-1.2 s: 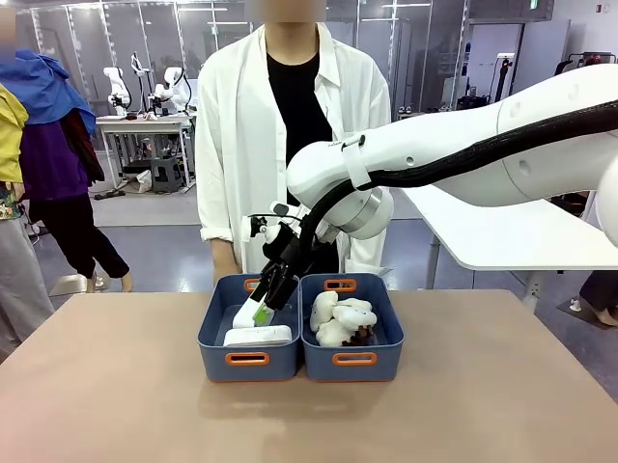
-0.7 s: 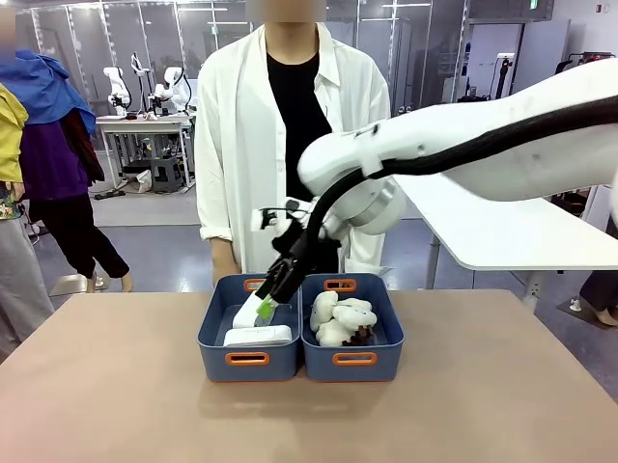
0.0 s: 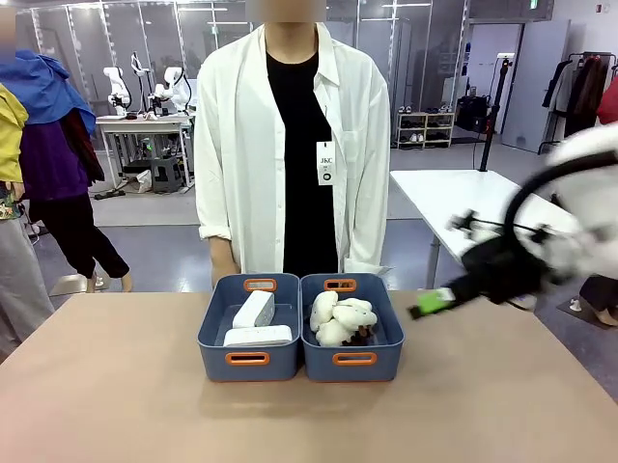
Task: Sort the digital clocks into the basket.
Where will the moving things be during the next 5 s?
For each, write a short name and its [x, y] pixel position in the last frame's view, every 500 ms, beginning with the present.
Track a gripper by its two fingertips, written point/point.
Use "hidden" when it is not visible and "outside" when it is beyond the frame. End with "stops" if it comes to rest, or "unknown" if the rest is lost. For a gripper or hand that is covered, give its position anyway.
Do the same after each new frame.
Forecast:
robot's right gripper: [406, 316]/[417, 305] [564, 359]/[573, 325] outside stops

